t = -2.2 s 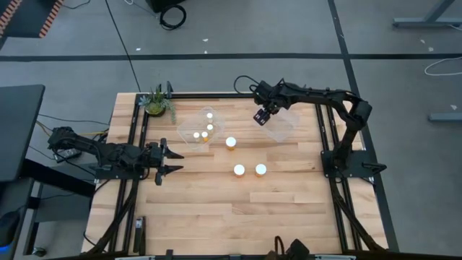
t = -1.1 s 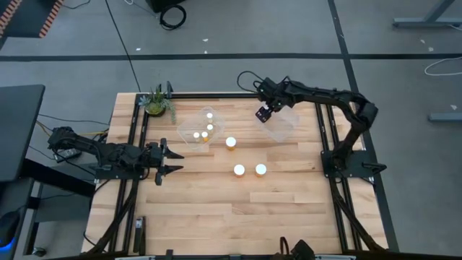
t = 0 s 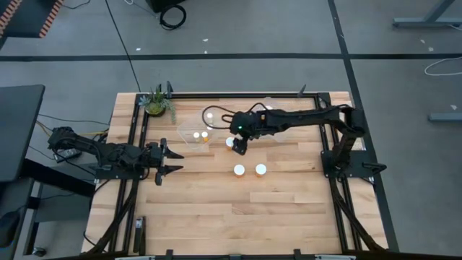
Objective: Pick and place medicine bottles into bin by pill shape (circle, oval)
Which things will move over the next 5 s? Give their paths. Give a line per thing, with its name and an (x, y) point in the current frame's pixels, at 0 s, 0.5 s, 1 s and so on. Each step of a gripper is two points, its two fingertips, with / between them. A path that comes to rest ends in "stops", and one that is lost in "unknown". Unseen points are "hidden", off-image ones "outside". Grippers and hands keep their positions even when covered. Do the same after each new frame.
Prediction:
robot's right gripper: (234, 142)/(239, 130) (225, 145)/(229, 133) (227, 146)/(231, 134) (229, 147)/(233, 135) (231, 147)/(235, 137) (231, 146)/(234, 138) (230, 148)/(234, 137) (226, 146)/(229, 136) (229, 143)/(232, 134) (235, 132)/(239, 122) (251, 127)/(256, 118)

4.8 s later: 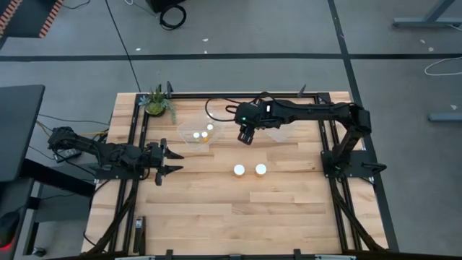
robot's right gripper: (242, 127)/(247, 118) (266, 122)/(272, 114) (280, 122)/(287, 116) (281, 123)/(288, 117) (281, 124)/(288, 117) (274, 121)/(281, 114) (261, 138)/(267, 129) (255, 169)/(257, 158) (256, 176)/(258, 163) (259, 176)/(261, 162) (261, 175)/(263, 164)

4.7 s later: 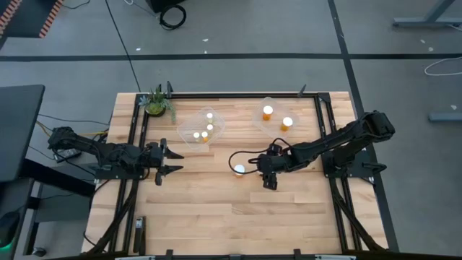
robot's right gripper: (261, 176)/(263, 163) (261, 174)/(263, 164) (258, 165)/(259, 155) (259, 150)/(262, 140) (262, 133)/(267, 123) (274, 121)/(280, 113) (273, 118)/(280, 111) (275, 119)/(283, 113) (275, 119)/(283, 113) (275, 119)/(284, 112) (276, 116)/(285, 109)

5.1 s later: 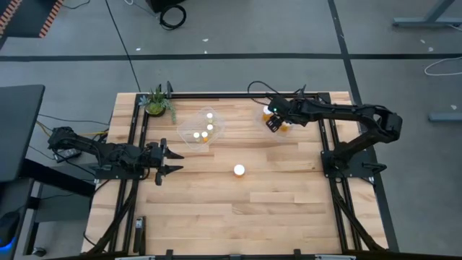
robot's right gripper: (274, 118)/(283, 110) (256, 135)/(264, 125) (245, 159)/(248, 147) (241, 170)/(243, 157) (231, 175)/(232, 162) (235, 176)/(237, 163) (238, 175)/(239, 165) (240, 167)/(241, 157) (246, 150)/(250, 139) (263, 127)/(269, 118) (271, 126)/(278, 118)

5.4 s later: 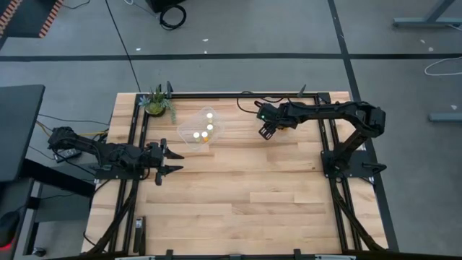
robot's right gripper: (269, 126)/(275, 119) (267, 128)/(273, 122) (265, 130)/(272, 122) (266, 126)/(274, 118) (268, 127)/(274, 117) (275, 131)/(281, 118) (277, 143)/(280, 131) (284, 147)/(286, 135) (283, 152)/(284, 140) stops

